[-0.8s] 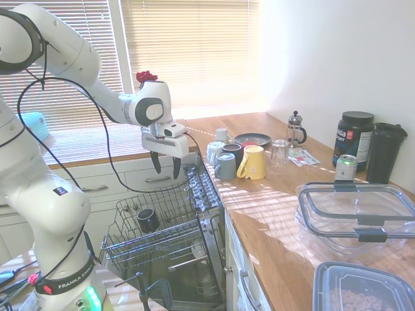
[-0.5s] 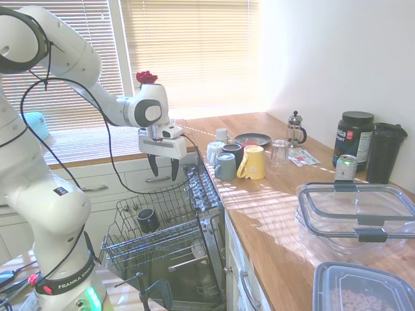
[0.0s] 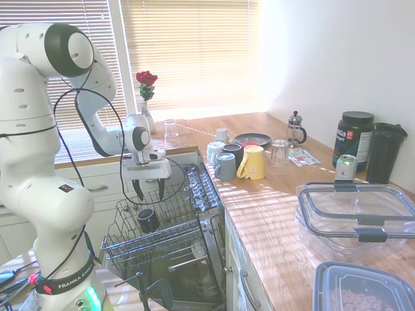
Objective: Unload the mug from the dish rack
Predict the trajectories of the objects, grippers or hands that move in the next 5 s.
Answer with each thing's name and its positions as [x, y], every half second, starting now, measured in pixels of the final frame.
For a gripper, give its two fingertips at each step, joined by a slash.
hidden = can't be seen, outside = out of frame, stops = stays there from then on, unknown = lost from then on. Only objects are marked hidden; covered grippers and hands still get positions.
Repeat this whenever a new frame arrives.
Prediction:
dark mug: [148, 220] [148, 220] [148, 220] [148, 220] [148, 220] [149, 220] [149, 220] [149, 219] [147, 214] [148, 208] [148, 199]
gripper: [161, 199]/[143, 200] [156, 210]/[137, 213] [158, 217]/[140, 221] [157, 225]/[140, 229] [155, 225]/[139, 230] [157, 230]/[143, 234] [155, 230]/[148, 232] [154, 230]/[152, 231] [150, 222]/[148, 222] [147, 212]/[146, 212] [148, 194]/[147, 194]

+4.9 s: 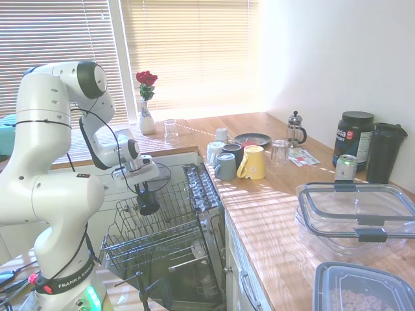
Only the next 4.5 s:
dark mug: [148, 203] [151, 181] [152, 163] [150, 148] [146, 138] [141, 137] [140, 138] [137, 141] stops
gripper: [148, 198]/[146, 199] [149, 175]/[147, 175] [149, 157]/[148, 157] [151, 149]/[149, 149] [145, 132]/[144, 132] [140, 132]/[139, 132] [139, 136]/[138, 136] [137, 147]/[136, 148] [134, 147]/[132, 147] [138, 138]/[130, 139]

